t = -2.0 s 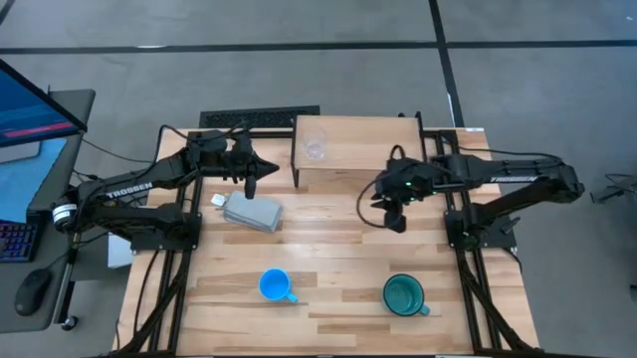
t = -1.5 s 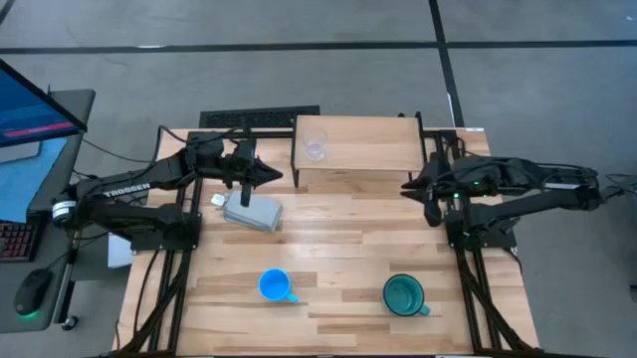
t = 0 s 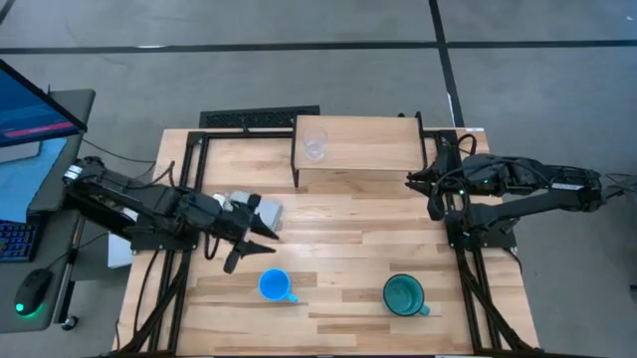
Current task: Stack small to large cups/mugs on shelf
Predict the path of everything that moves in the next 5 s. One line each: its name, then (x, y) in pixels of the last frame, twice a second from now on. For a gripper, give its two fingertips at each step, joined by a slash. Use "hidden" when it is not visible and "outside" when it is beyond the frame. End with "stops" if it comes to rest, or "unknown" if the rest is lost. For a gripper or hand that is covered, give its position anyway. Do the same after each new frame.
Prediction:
blue plastic mug: (276, 285) (276, 285) (276, 285) (277, 289) (282, 299) (286, 309) (288, 314) (288, 314) (288, 314) (286, 312) (285, 308)
robot's left gripper: (280, 239)/(277, 250) (284, 264)/(282, 274) (273, 263)/(272, 273) (271, 267)/(271, 275) (272, 274)/(272, 282) (276, 276)/(276, 284) (283, 281)/(282, 290) (287, 289)/(286, 298) (284, 296)/(283, 305) stops

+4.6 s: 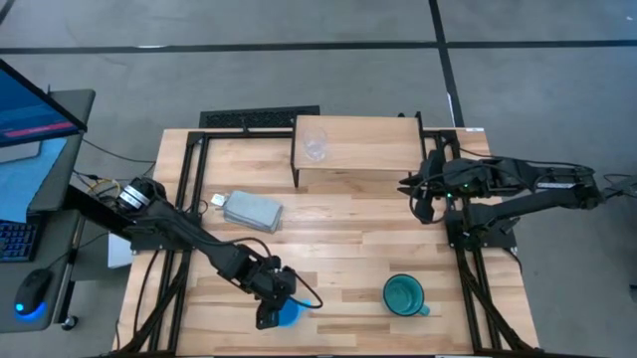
blue plastic mug: (286, 311) (285, 307) (285, 306) (286, 311) (287, 312) (287, 312) (290, 312) (296, 290) (318, 235) (323, 178) (332, 156)
robot's left gripper: (282, 299)/(282, 308) (286, 295)/(286, 304) (285, 287)/(284, 296) (285, 291)/(284, 300) (287, 291)/(285, 300) (289, 292)/(288, 301) (290, 300)/(290, 300) (296, 280)/(296, 280) (317, 219)/(317, 219) (322, 161)/(322, 161) (328, 139)/(328, 139)

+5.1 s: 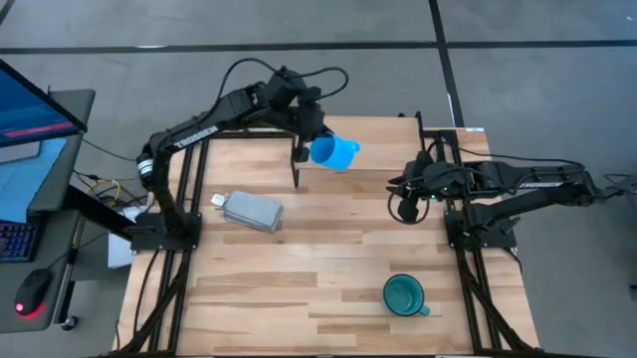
blue plastic mug: (333, 152) (344, 157) (344, 172) (339, 206) (340, 228) (341, 234) (340, 236) (338, 239) (332, 245) (330, 247) (333, 242)
robot's left gripper: (333, 136)/(333, 136) (349, 144)/(349, 144) (347, 157)/(347, 157) (347, 195)/(347, 195) (347, 218)/(347, 218) (349, 225)/(349, 225) (345, 228)/(345, 228) (346, 228)/(344, 230) (343, 235)/(341, 237) (342, 237)/(338, 240) (342, 230)/(338, 234)

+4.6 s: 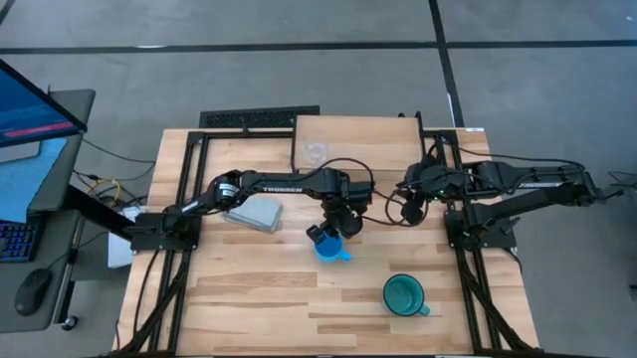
robot's left gripper: (342, 237)/(338, 240) (342, 231)/(338, 235) (351, 222)/(347, 226) (350, 198)/(347, 204) (338, 170)/(337, 177) (314, 179)/(314, 186) (280, 197)/(280, 203) (267, 206)/(267, 212) stops
robot's right gripper: (394, 192)/(396, 186) (399, 189)/(402, 183) (407, 185)/(410, 179) (409, 187)/(412, 181) (404, 198)/(406, 191) (404, 207)/(404, 199) (397, 206)/(398, 198) (377, 218)/(378, 202) (365, 232)/(367, 213) (356, 242)/(355, 222) (341, 240)/(343, 222)

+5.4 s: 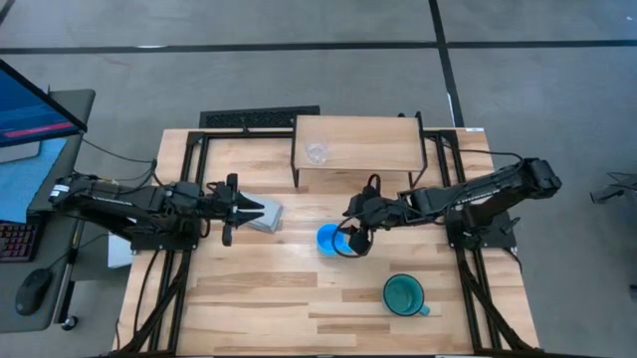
blue plastic mug: (332, 240) (332, 240) (332, 240) (332, 240) (333, 241) (336, 244) (337, 246) (334, 247) (329, 231) (341, 190) (346, 150)
robot's left gripper: (265, 208)/(265, 214) (265, 209)/(265, 215) (265, 211)/(264, 216) (263, 212)/(263, 218) (263, 213)/(263, 218) (263, 213)/(263, 219) (263, 213)/(263, 218) (263, 213)/(263, 218) (263, 213)/(263, 218) (263, 212)/(263, 218) (262, 222)/(261, 228)
robot's right gripper: (338, 231)/(343, 215) (333, 240)/(337, 224) (329, 234)/(334, 217) (338, 234)/(343, 218) (337, 239)/(343, 224) (337, 235)/(340, 226) (339, 231)/(339, 231) (336, 233)/(336, 232) (333, 215)/(333, 215) (350, 176)/(350, 175) (360, 139)/(360, 139)

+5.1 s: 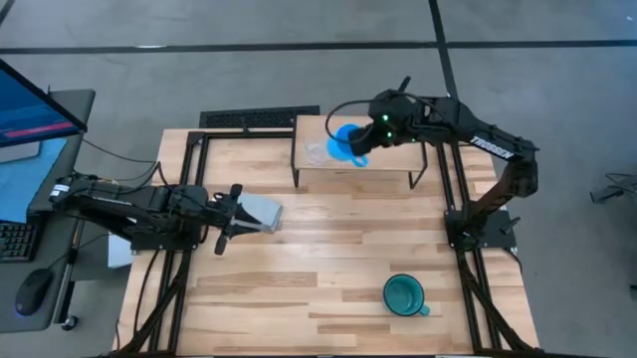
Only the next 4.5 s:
blue plastic mug: (346, 144) (354, 141) (361, 139) (356, 142) (356, 143) (355, 143) (353, 145) (350, 143) (352, 144) (355, 145)
robot's left gripper: (262, 224)/(260, 230) (259, 233)/(256, 239) (255, 241)/(252, 246) (254, 242)/(251, 248) stops
robot's right gripper: (362, 135)/(363, 135) (368, 134)/(368, 134) (377, 133)/(378, 133) (369, 137)/(369, 137) stops

